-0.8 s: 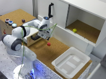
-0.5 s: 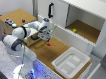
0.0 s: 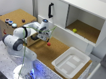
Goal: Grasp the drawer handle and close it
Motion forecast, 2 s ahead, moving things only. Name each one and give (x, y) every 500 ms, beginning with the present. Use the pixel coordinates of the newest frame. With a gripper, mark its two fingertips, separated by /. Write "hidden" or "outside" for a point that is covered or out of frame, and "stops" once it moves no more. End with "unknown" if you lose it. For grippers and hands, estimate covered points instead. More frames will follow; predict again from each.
wooden drawer with black handle: (30, 35) (30, 35) (27, 33) (24, 30) (22, 29)
gripper: (46, 38)/(43, 36) (43, 36)/(42, 36) (40, 34)/(40, 34) (35, 32)/(35, 32) (33, 30)/(33, 30)

